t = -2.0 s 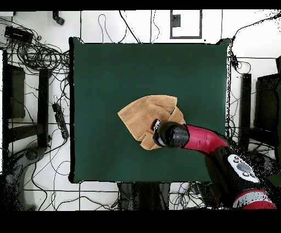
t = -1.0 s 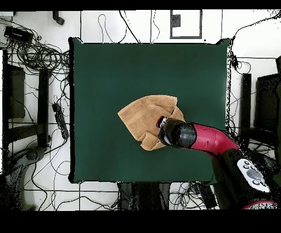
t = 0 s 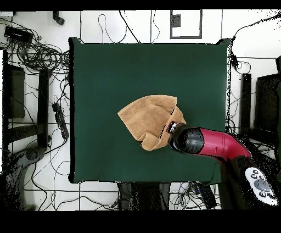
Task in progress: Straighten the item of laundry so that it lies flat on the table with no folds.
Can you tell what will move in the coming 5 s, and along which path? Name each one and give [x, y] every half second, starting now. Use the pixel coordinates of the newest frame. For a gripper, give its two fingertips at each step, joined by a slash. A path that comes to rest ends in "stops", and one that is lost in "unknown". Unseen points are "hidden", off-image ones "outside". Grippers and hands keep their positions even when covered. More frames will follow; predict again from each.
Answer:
tan towel: [153, 120] [153, 120] [153, 120] [153, 120] [153, 120] [152, 121] [153, 122] [156, 124] [158, 126] [159, 127] [160, 127]
gripper: [174, 126]/[182, 131] [170, 128]/[178, 132] [168, 127]/[175, 131] [166, 124]/[173, 128] [164, 124]/[171, 128] [160, 124]/[167, 128] [161, 125]/[168, 128] [169, 128]/[176, 132] [181, 135]/[189, 139] [190, 140]/[190, 140] [193, 141]/[193, 141]

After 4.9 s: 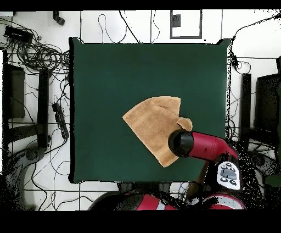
tan towel: [159, 127] [161, 128] [170, 130] [173, 130] stops
gripper: [193, 141]/[193, 141] [199, 141]/[199, 141] [209, 139]/[209, 139] [206, 137]/[213, 142] [205, 135]/[213, 141] [206, 134]/[213, 141] [200, 128]/[208, 133] [189, 121]/[197, 126] [184, 116]/[191, 120] stops

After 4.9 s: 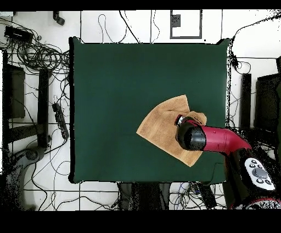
gripper: [183, 117]/[190, 120] [183, 116]/[190, 119] [188, 116]/[196, 119] [193, 113]/[200, 116] [198, 115]/[198, 115] [200, 116]/[200, 116] [209, 119]/[209, 119] [215, 123]/[215, 123] [212, 120]/[212, 120] [214, 119]/[214, 119] [216, 120]/[216, 120]

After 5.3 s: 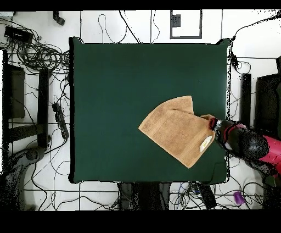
tan towel: [177, 130] [177, 130] [176, 130] [175, 130] [174, 130] [174, 130] [175, 130] [177, 130] [179, 130] [184, 131] [185, 131]
gripper: [214, 119]/[214, 119] [206, 116]/[206, 116] [198, 116]/[198, 116] [194, 116]/[194, 116] [193, 115]/[193, 115] [193, 116]/[193, 116] [199, 122]/[199, 122] [206, 128]/[206, 128] [218, 132]/[218, 132] [225, 131]/[225, 131] [227, 131]/[227, 131]

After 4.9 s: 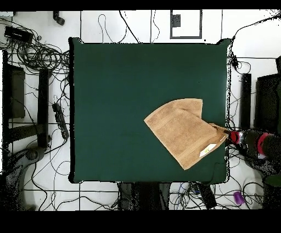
gripper: [226, 131]/[226, 131] [227, 131]/[227, 131] [225, 131]/[230, 131] [226, 131]/[232, 131] [228, 131]/[235, 131] [238, 133]/[246, 133] [237, 128]/[246, 128] [219, 113]/[229, 111] [219, 101]/[229, 100] [244, 93]/[254, 93] [252, 95]/[261, 96]

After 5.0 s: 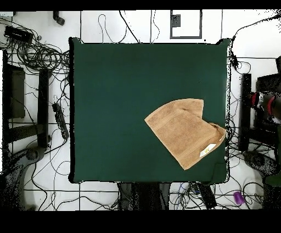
gripper: [251, 95]/[261, 96] [240, 94]/[249, 96] [232, 89]/[242, 89] [225, 87]/[234, 88] [214, 90]/[224, 91] [207, 93]/[216, 95] [209, 93]/[218, 95] [210, 89]/[218, 91] [205, 88]/[213, 91] [201, 90]/[210, 92] [197, 95]/[205, 98]

